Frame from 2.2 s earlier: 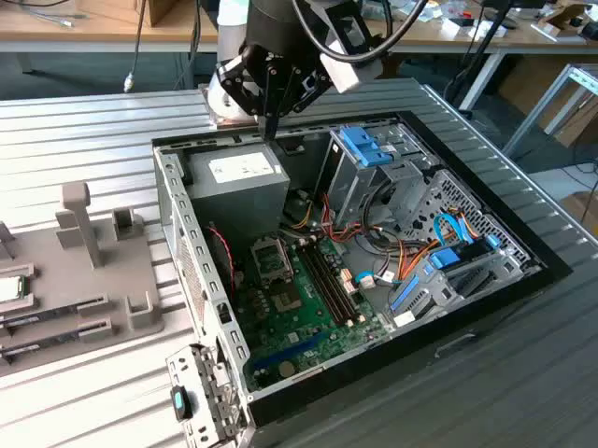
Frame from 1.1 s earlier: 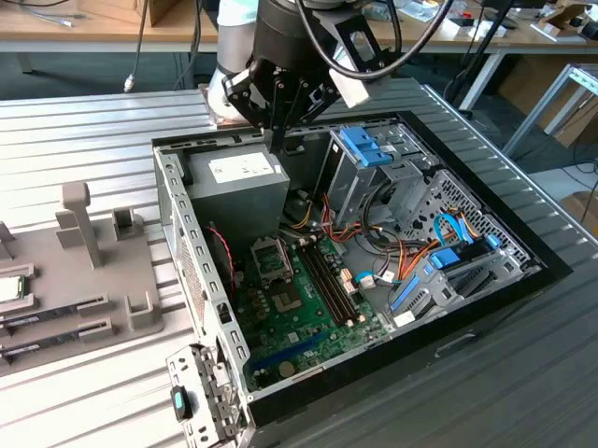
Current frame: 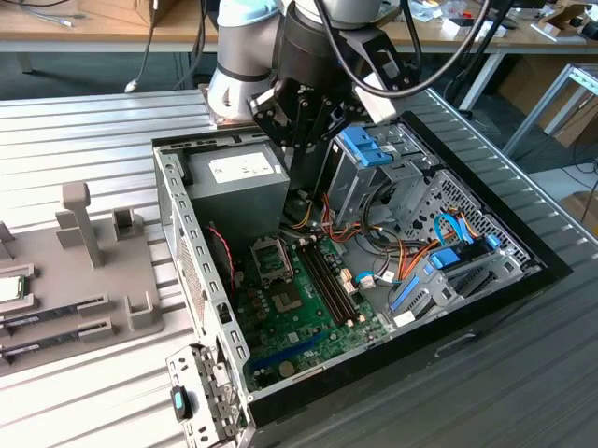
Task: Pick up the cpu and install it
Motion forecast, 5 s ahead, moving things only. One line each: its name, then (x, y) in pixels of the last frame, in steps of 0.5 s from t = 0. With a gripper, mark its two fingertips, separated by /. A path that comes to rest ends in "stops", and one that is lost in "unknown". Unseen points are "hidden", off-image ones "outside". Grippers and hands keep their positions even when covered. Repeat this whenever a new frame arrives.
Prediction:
gripper: (295, 167)/(294, 167) (299, 176)/(299, 176) (303, 188)/(302, 188) (304, 201)/(304, 201) (301, 200)/(301, 200) (289, 199)/(289, 199) (271, 202)/(271, 202) (273, 193)/(272, 193) (252, 196)/(251, 196) (225, 201)/(224, 201) (187, 208)/(186, 208)

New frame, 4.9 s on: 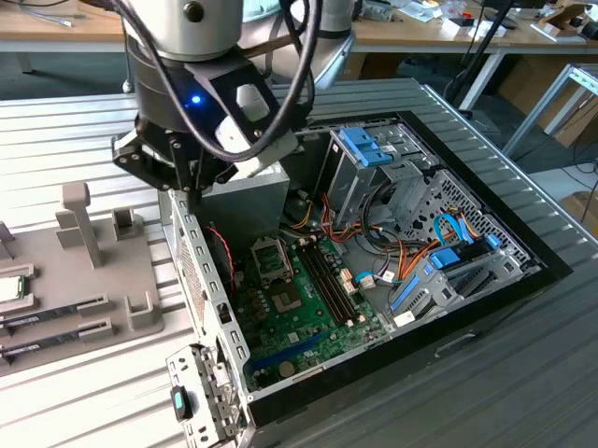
gripper: (195, 206)/(194, 207) (165, 212)/(165, 212) (136, 219)/(136, 220) (106, 228)/(105, 228) (89, 235)/(88, 235) (77, 246)/(77, 247) (73, 250)/(72, 250) (63, 247)/(62, 247) (38, 246)/(37, 246) (28, 243)/(25, 243) (34, 238)/outside

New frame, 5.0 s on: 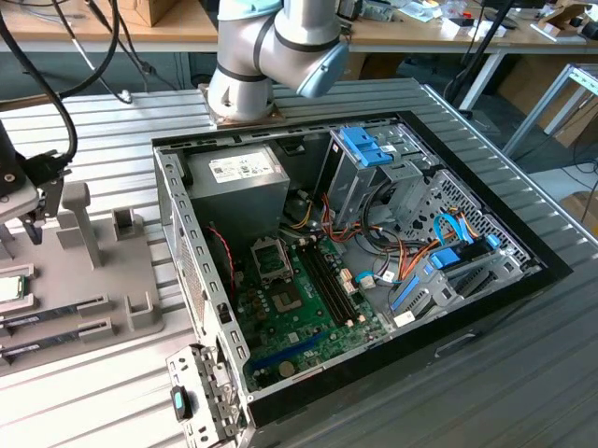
gripper: (34, 238)/outside (32, 237)/outside (34, 241)/outside (32, 248)/outside (28, 256)/outside (25, 264)/outside (26, 273)/outside (28, 277)/outside (32, 283)/outside stops

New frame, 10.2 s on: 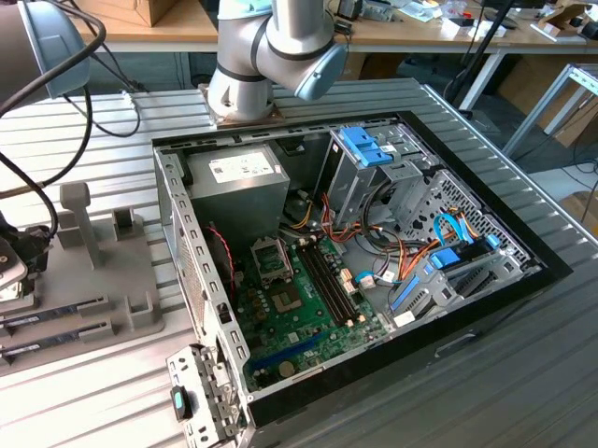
square CPU chip: (7, 288) (7, 288) (7, 288) (7, 288) (7, 288) (7, 288) (6, 287) (4, 284) (3, 278) (1, 271) (0, 266)
gripper: (30, 286)/outside (30, 287)/outside (30, 287)/outside (30, 288)/outside (30, 288)/outside (27, 289)/outside (27, 289)/outside (24, 284)/outside (20, 278)/outside (16, 273)/outside (9, 261)/outside

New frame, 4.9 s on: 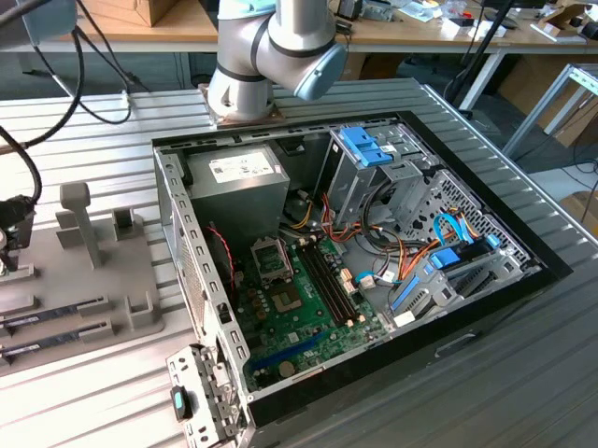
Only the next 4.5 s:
gripper: (10, 263)/outside outside outside outside outside outside outside outside outside outside

